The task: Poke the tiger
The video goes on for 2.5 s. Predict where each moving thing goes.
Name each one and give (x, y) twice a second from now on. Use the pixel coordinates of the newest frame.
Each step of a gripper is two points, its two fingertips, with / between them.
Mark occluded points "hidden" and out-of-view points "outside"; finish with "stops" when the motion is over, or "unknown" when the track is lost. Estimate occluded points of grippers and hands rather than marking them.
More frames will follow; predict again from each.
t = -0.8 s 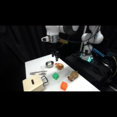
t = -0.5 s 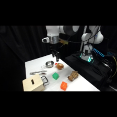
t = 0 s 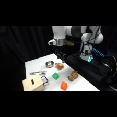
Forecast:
black robot gripper: (58, 58)/(63, 63) (65, 63)/(66, 65) (68, 68)/(70, 69) (72, 73)/(73, 74) (74, 75)/(74, 75) (74, 74)/(75, 74)

